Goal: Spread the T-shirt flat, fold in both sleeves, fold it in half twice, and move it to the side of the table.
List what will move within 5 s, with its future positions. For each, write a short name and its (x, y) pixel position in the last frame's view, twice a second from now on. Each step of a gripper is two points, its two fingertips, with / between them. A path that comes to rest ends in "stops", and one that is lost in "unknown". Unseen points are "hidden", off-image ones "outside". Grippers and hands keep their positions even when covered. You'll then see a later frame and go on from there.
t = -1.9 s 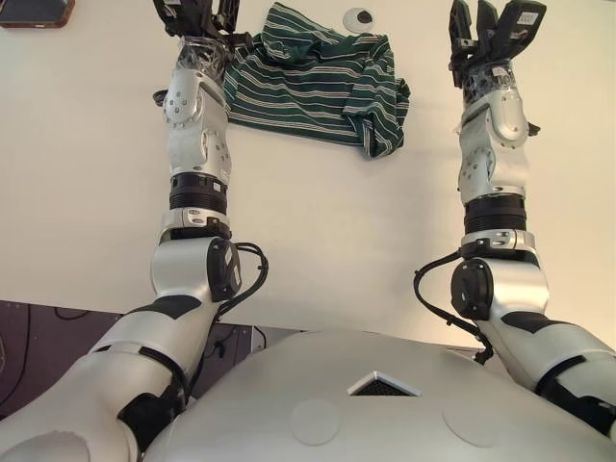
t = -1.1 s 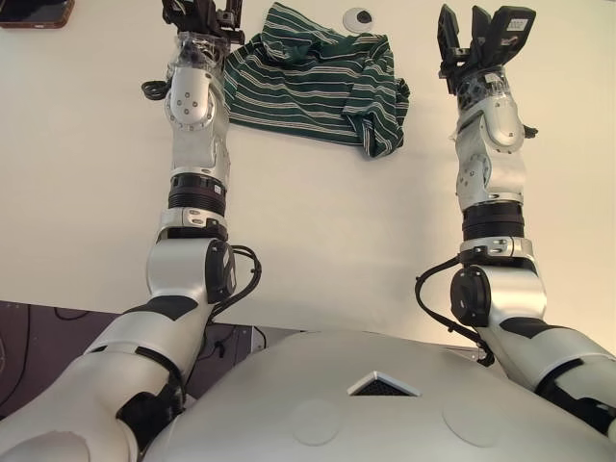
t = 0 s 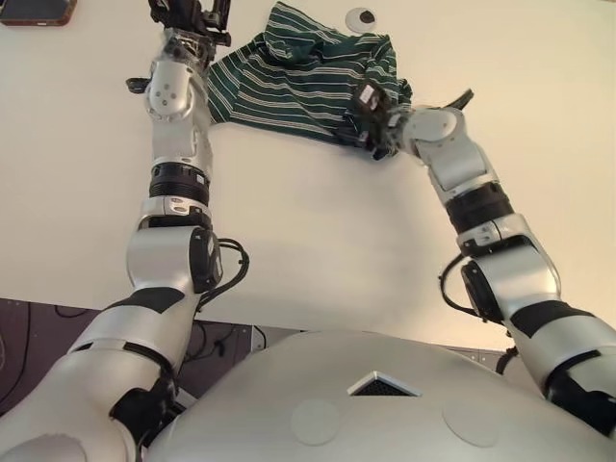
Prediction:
green striped T-shirt: (314, 86) (354, 168) (355, 167) (356, 165) (346, 142) (329, 104) (287, 91) (287, 91) (285, 91) (320, 55) (332, 22)
left gripper: (229, 0)/(191, 0) (294, 91)/(275, 70) (292, 95)/(280, 79) (290, 98)/(285, 89) outside outside outside outside outside outside outside
right gripper: (333, 134)/(344, 115) (381, 176)/(387, 150) (394, 164)/(402, 141) (406, 151)/(417, 132) (412, 130)/(428, 108) (413, 102)/(437, 76) (388, 88)/(408, 66) (346, 150)/(358, 130) (329, 155)/(340, 143) outside outside

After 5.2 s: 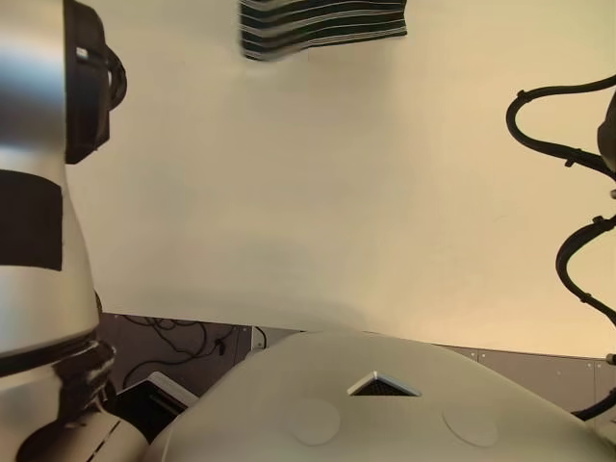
green striped T-shirt: (322, 10) (346, 24) (341, 162) (341, 162) (341, 162) (335, 163) (328, 164) stops
left gripper: outside outside (256, 255)/(256, 251) (239, 238)/(238, 234) (222, 221)/(220, 217) (218, 190)/(216, 186) (218, 155)/(216, 151) (287, 177)/(284, 170) (281, 156)/(272, 142) (278, 156)/(270, 142) (276, 153)/(267, 139)
right gripper: outside (481, 0)/(486, 0) (414, 261)/(416, 256) (419, 247)/(425, 234) (424, 234)/(434, 212) (425, 217)/(436, 195) (423, 200)/(437, 180) (457, 175)/(470, 166) (455, 221)/(462, 218) (437, 220)/(442, 216) (390, 212)/(395, 208)

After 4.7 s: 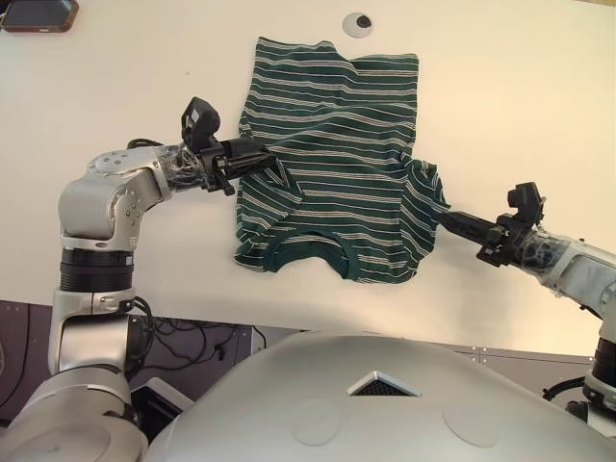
green striped T-shirt: (333, 164) (328, 161) (328, 161) (328, 161) (328, 161) (333, 172) (342, 152) (345, 123) (340, 122) (333, 123) (331, 126)
left gripper: (277, 157)/(269, 142) (275, 151)/(266, 137) (213, 185)/(202, 165) (233, 236)/(234, 210) (254, 258)/(256, 244) (251, 245)/(249, 240) (262, 156)/(257, 150) (294, 69)/(285, 54) (313, 58)/(301, 31) outside (256, 218)/(256, 181)
right gripper: (432, 217)/(437, 213) (362, 209)/(368, 204) (405, 207)/(414, 194) (399, 263)/(406, 237) (395, 274)/(398, 258) (414, 271)/(415, 264) (426, 184)/(431, 176) (415, 90)/(427, 76) (395, 85)/(410, 64) (380, 86)/(392, 66) (393, 208)/(403, 180)

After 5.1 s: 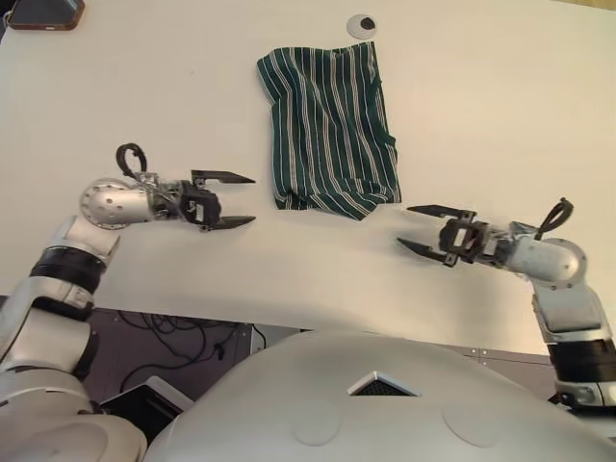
green striped T-shirt: (331, 126) (329, 127) (326, 131) (325, 202) (323, 227) (321, 220) (319, 212) (449, 77) stops
left gripper: (256, 218)/(256, 181) (293, 203)/(292, 176) (292, 199)/(292, 193) (272, 207)/(271, 201) (262, 199)/(259, 192) (252, 178)/(244, 169) (232, 31)/(213, 34) (243, 12)/(221, 12) (149, 0)/(119, 0) (74, 0)/(41, 0) (85, 0)/(51, 0)
right gripper: (397, 239)/(406, 208) (380, 203)/(385, 178) (378, 209)/(379, 201) (392, 216)/(394, 207) (390, 201)/(394, 190) (388, 168)/(398, 152) (336, 223)/(343, 202) (469, 94)/(479, 89) (412, 0)/(444, 0) (314, 0)/(350, 0) (316, 0)/(351, 0)

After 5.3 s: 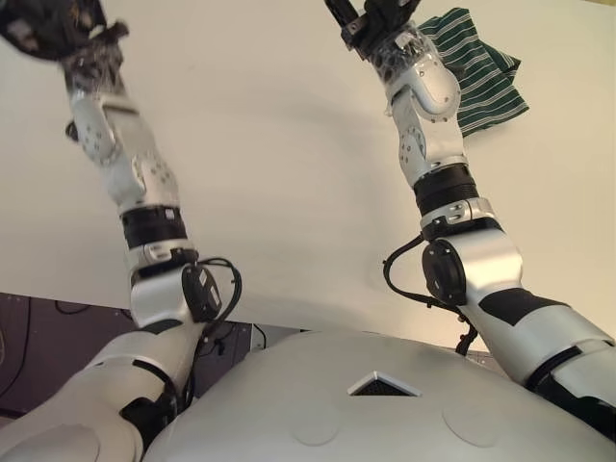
left gripper: (91, 0)/(58, 0) (188, 0)/(157, 0) (219, 3)/(191, 8) (222, 7)/(196, 14) (213, 13)/(187, 21) (168, 55)/(144, 65) (220, 16)/(192, 18) (233, 0)/(203, 0) (223, 7)/(196, 9) (208, 5)/(181, 7) (202, 1)/(175, 4)
right gripper: (317, 0)/(352, 0) (448, 0)/(476, 2) (472, 0)/(500, 1) (462, 0)/(492, 0) (464, 3)/(493, 2) (471, 11)/(496, 5) (487, 34)/(511, 37) (495, 37)/(518, 43) (476, 27)/(501, 30) (429, 8)/(457, 9) (406, 0)/(437, 0)

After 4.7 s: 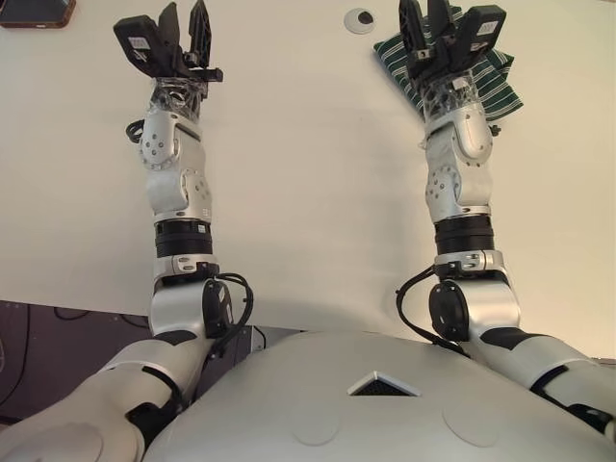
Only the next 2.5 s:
left gripper: (201, 0)/(174, 2) (202, 1)/(176, 6) (211, 5)/(186, 10) (222, 3)/(196, 7) (227, 1)/(202, 5) (230, 6)/(205, 11)
right gripper: (405, 0)/(435, 0) (407, 0)/(437, 0) (413, 0)/(444, 0) (425, 0)/(455, 0) (432, 0)/(462, 0) (430, 0)/(460, 0)

